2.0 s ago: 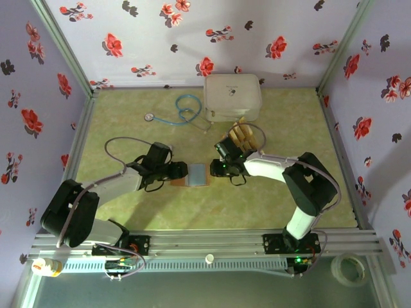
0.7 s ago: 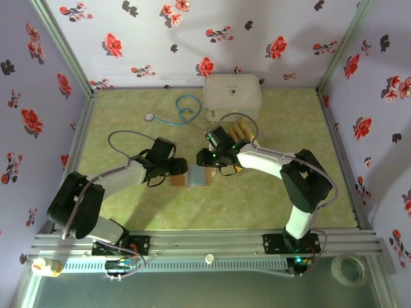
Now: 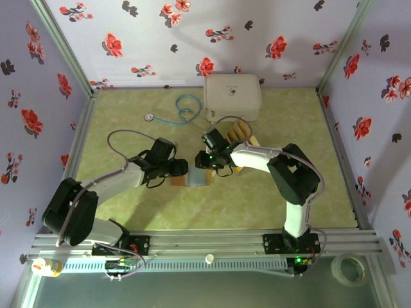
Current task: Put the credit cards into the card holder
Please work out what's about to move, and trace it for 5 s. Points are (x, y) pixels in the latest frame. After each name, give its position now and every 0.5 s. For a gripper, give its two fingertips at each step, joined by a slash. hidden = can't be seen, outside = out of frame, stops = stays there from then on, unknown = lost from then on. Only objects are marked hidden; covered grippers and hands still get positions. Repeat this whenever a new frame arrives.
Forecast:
robot's left gripper: (175, 168)/(186, 167) (174, 175)/(184, 174) stops
robot's right gripper: (198, 164)/(204, 164) (198, 164)/(204, 165) (197, 164)/(202, 164) (197, 165)/(202, 166) (194, 165)/(199, 166) (191, 166)/(196, 166) (190, 166)/(195, 167) (188, 165)/(195, 166) (189, 158)/(198, 160) (189, 160)/(198, 163) (182, 156)/(189, 161)

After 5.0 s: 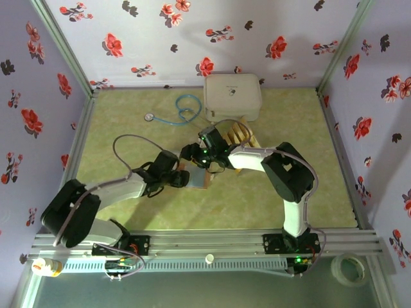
brown card holder with clear sleeves: (190, 175) (189, 176) (189, 176) (189, 176) (189, 176) (192, 178) (197, 180) stops
robot's left gripper: (172, 173)/(186, 176) (158, 165)/(178, 166) (157, 167)/(177, 168) (156, 169)/(178, 169) (158, 168)/(180, 168) (160, 169)/(181, 169) (161, 169)/(182, 170) (162, 166)/(184, 166) (157, 164)/(179, 162) stops
robot's right gripper: (182, 156)/(189, 161) (175, 157)/(182, 161) (176, 157)/(183, 161) (203, 156)/(213, 158) (211, 171)/(218, 172) (219, 176)/(219, 176) (226, 176)/(226, 176) (222, 157)/(234, 155) (228, 152)/(240, 150) (232, 158)/(241, 155) (232, 160)/(240, 157)

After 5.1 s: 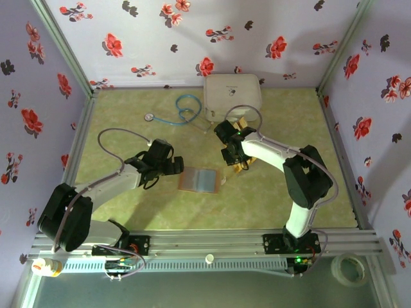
gold credit card: (243, 164) (243, 164) (234, 161) (232, 160) (232, 159) (234, 161) (236, 163) (237, 164) (225, 169) (220, 169) (213, 171)
robot's left gripper: (156, 165)/(178, 163) (157, 166)/(179, 164) (157, 167)/(179, 164) (158, 168)/(180, 166) (162, 169)/(183, 167) (174, 173)/(194, 172) (182, 180)/(203, 180) (183, 182)/(205, 181) (167, 176)/(190, 176) (168, 178)/(190, 179) (167, 182)/(189, 183)
robot's right gripper: (233, 160)/(240, 157) (233, 159)/(237, 158) (235, 159)/(236, 159) (234, 158)/(234, 158) (231, 149)/(231, 149) (236, 160)/(236, 160) (238, 160)/(238, 160) (240, 161)/(240, 161) (230, 166)/(230, 166) (225, 167)/(225, 167) (217, 169)/(217, 169)

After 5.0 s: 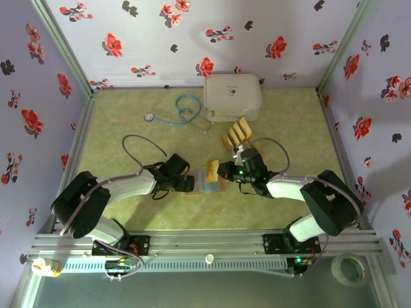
gold credit card: (213, 171) (210, 173) (208, 174) (207, 175) (207, 176) (206, 177) stops
robot's right gripper: (217, 169)/(217, 169) (214, 172)/(214, 172) (212, 171)/(212, 171) (211, 173)/(211, 173) (212, 175)/(212, 175) (210, 175)/(210, 175) stops

